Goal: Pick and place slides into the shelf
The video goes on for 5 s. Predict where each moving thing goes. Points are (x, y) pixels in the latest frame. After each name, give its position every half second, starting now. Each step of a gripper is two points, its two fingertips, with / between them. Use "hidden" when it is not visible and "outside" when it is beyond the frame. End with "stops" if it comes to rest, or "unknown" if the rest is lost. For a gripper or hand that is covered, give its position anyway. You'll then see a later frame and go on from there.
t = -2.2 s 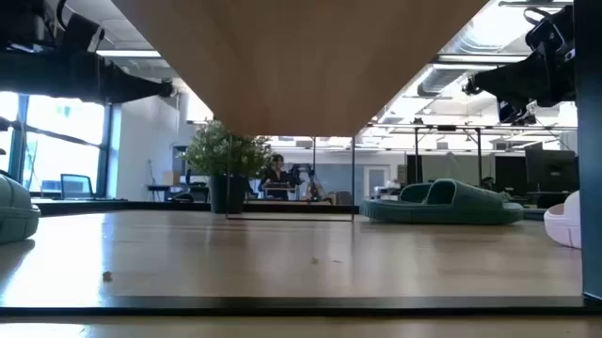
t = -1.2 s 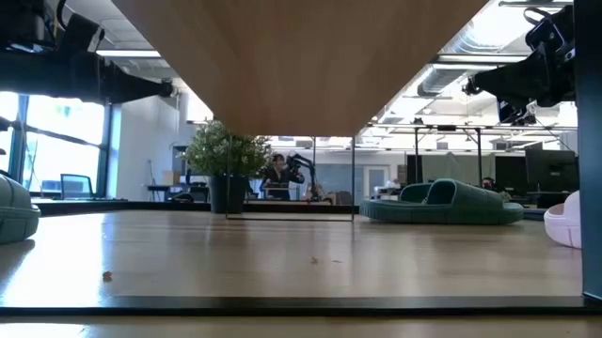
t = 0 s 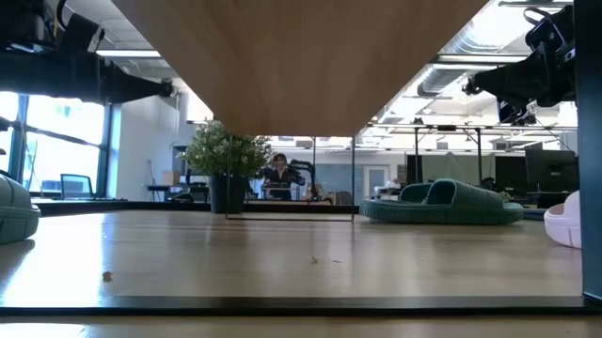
robot's left gripper: (171, 80)/(171, 80) (171, 80)/(171, 80) (171, 76)/(170, 72) outside outside outside outside outside outside outside outside
robot's right gripper: (474, 82)/(474, 82) (474, 82)/(474, 82) (472, 83)/(472, 83) (473, 43)/(473, 43) outside outside outside outside outside outside outside

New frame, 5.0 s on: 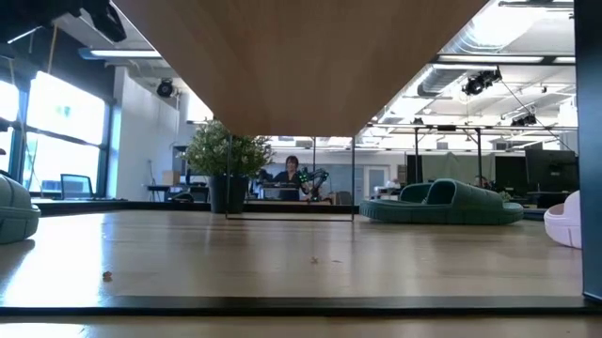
pink slide sandal: (578, 222) (578, 222) (582, 210) (587, 199) (566, 73) hidden hidden hidden hidden hidden hidden
robot's right gripper: outside outside outside outside outside outside outside outside (329, 4)/(329, 4) (351, 28)/(351, 28) (342, 48)/(342, 48)

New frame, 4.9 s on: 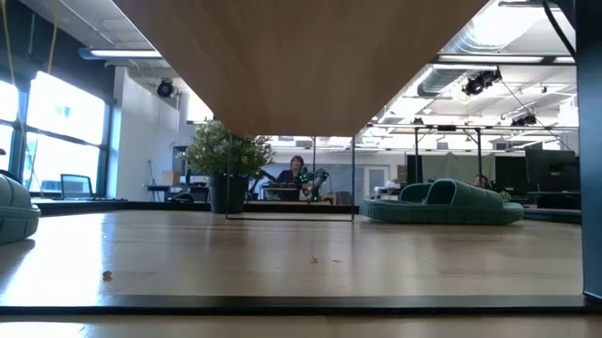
pink slide sandal: hidden hidden hidden hidden hidden hidden hidden hidden hidden (115, 62) (124, 91)
robot's left gripper: outside outside outside outside outside outside outside outside outside outside (76, 23)/(68, 24)
robot's right gripper: (343, 47)/(343, 47) (342, 51)/(342, 51) (343, 51)/(343, 51) (343, 52)/(343, 52) (341, 52)/(341, 52) (332, 34)/(342, 46) (333, 2)/(349, 24) outside outside outside outside

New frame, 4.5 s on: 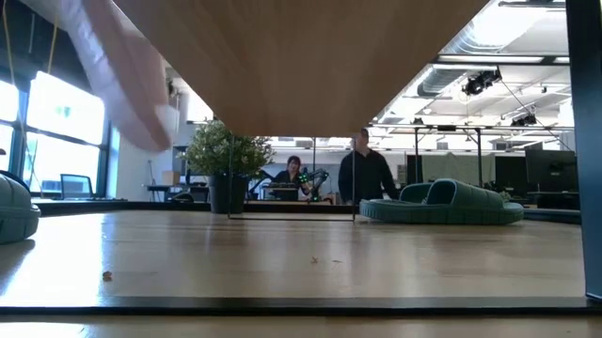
pink slide sandal: (115, 62) (124, 91) (134, 119) (143, 141) (141, 149) (135, 150) (142, 149) (157, 151) (151, 174) (138, 204) (137, 205)
robot's left gripper: outside (76, 23)/(68, 24) (85, 24)/(76, 26) (95, 58)/(72, 69) (110, 92)/(69, 101) (89, 117)/(35, 104) (92, 117)/(43, 104) (151, 95)/(100, 93) (117, 112)/(51, 106) (114, 70)/(61, 48) (101, 108)/(87, 93)
robot's right gripper: outside outside (418, 39)/(422, 50) (427, 57)/(432, 68) (429, 56)/(435, 68) (433, 59)/(438, 71) (442, 68)/(446, 78) (440, 71)/(444, 79) (443, 74)/(446, 82) (447, 76)/(449, 83) (464, 89)/(464, 93)

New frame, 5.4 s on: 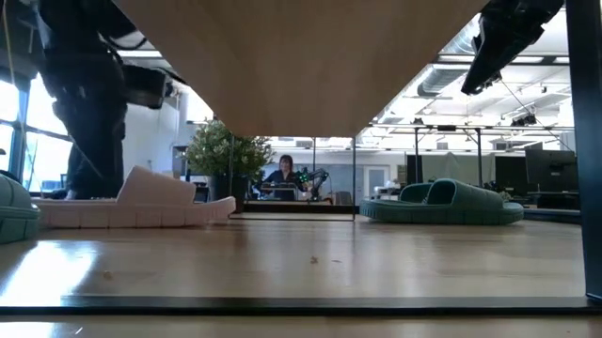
pink slide sandal: (137, 205) (176, 205) (227, 202) (231, 202) (231, 202) (231, 202) (233, 202) (241, 203) (257, 205) (263, 205) (268, 206)
wooden shelf with black frame: (300, 68) (300, 68) (306, 68) (306, 68) (306, 68) (306, 68) (306, 68) (307, 67) (310, 67) stops
robot's left gripper: (124, 169)/(124, 169) (194, 172)/(194, 172) (231, 176)/(231, 176) (189, 154)/(189, 154) (159, 158)/(159, 158) (151, 169)/(151, 169) (164, 191)/(164, 191) (178, 193)/(178, 193) (173, 193)/(173, 193) (175, 191)/(175, 191) (179, 186)/(179, 186)
robot's right gripper: (467, 90)/(464, 93) (467, 90)/(464, 93) (467, 91)/(465, 94) (468, 90)/(466, 94) (503, 75)/(502, 81) (479, 162)/(479, 162) (449, 198)/(449, 198) (396, 221)/(396, 221) (380, 238)/(380, 238) (404, 234)/(404, 234) (368, 221)/(368, 221)

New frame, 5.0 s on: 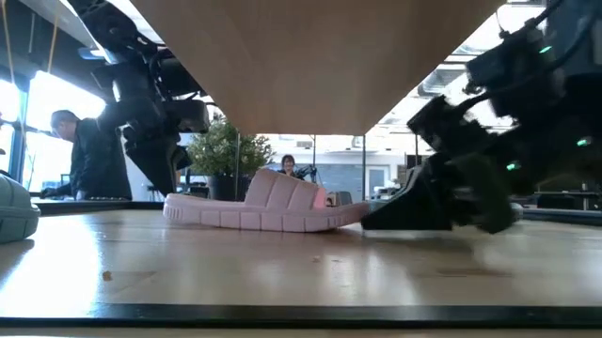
pink slide sandal: (268, 206) (268, 206) (267, 206) (267, 206) (264, 206) (268, 206) (284, 206) (290, 207) stops
robot's left gripper: (179, 186)/(179, 186) (181, 182)/(181, 182) (193, 179)/(193, 179) (170, 172)/(170, 172) (141, 180)/(141, 180) (161, 193)/(161, 193) (186, 208)/(186, 208) (200, 206)/(200, 206) (183, 184)/(183, 184) (189, 162)/(189, 162) (200, 210)/(200, 210)
robot's right gripper: (368, 221)/(368, 221) (368, 225)/(368, 225) (380, 225)/(380, 225) (357, 208)/(357, 208) (355, 211)/(355, 211) (357, 215)/(357, 215) (364, 221)/(364, 221) (366, 220)/(366, 220) (365, 222)/(365, 222) stops

